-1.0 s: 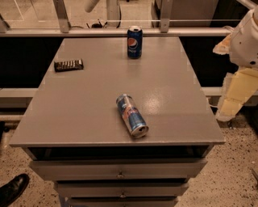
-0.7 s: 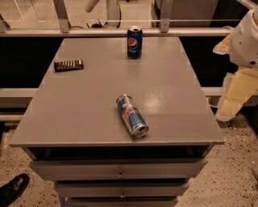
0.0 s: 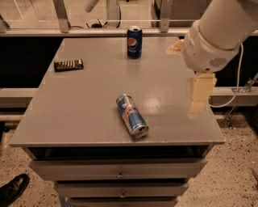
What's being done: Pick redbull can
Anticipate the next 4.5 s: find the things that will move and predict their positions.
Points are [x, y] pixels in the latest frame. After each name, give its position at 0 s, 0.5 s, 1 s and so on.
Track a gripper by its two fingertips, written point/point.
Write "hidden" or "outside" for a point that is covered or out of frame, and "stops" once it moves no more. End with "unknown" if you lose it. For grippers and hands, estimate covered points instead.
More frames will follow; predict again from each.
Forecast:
robot gripper: [193, 116]/[168, 52] [172, 114]/[147, 54] [154, 112]/[135, 55] [144, 110]/[140, 58] [134, 108]/[149, 61] [122, 106]/[157, 65] [112, 113]/[157, 76] [108, 121]/[153, 89] [115, 123]/[150, 100] [122, 119]/[145, 104]

